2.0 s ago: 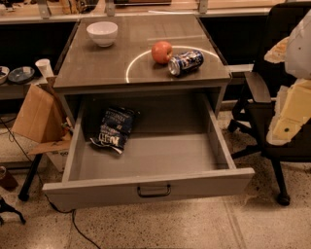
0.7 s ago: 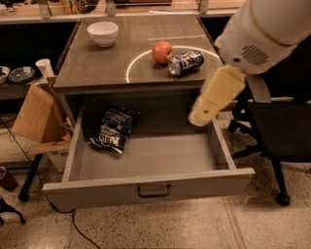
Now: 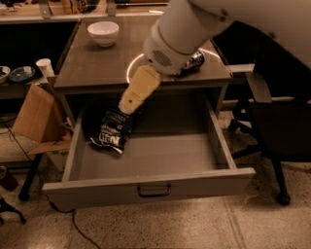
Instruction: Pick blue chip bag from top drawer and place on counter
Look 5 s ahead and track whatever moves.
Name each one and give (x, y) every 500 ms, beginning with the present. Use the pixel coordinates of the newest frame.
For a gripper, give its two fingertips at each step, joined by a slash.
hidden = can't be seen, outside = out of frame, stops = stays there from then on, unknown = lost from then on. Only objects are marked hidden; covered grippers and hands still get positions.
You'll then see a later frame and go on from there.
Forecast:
robot gripper with yellow fingers: (124, 110)/(154, 43) (86, 114)/(119, 53) (74, 116)/(109, 59) (75, 118)/(110, 63) (81, 129)/(117, 78) (86, 136)/(124, 91) (86, 139)/(130, 100) (79, 133)/(130, 112) (77, 130)/(127, 122) (78, 131)/(127, 128) (85, 134)/(133, 131)

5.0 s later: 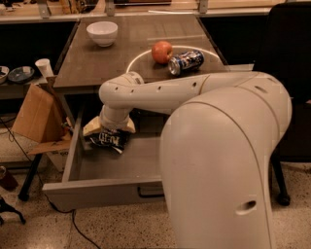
blue chip bag: (115, 129) (115, 129) (115, 129) (117, 129) (126, 130) (135, 130) (143, 123) (149, 97) (151, 65) (137, 38) (125, 35)
robot gripper with yellow fingers: (85, 134)/(133, 131) (88, 135)/(134, 130) (94, 136)/(128, 130) (103, 137)/(125, 131) (112, 138)/(134, 131) (122, 138)/(142, 131) (131, 132)/(150, 124) (137, 110)/(156, 99) (140, 81)/(158, 67) (125, 56)/(144, 43) (113, 52)/(131, 40)

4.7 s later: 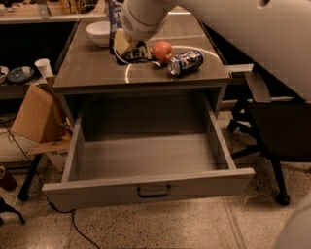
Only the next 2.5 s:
blue chip bag: (132, 34) (121, 35) (113, 37) (107, 38) (103, 41) (107, 49)
robot gripper with yellow fingers: (120, 53)/(138, 39) (110, 52)/(128, 40) (102, 51)/(120, 41) (95, 51)/(113, 42) (91, 54)/(109, 45) (88, 57)/(119, 44)

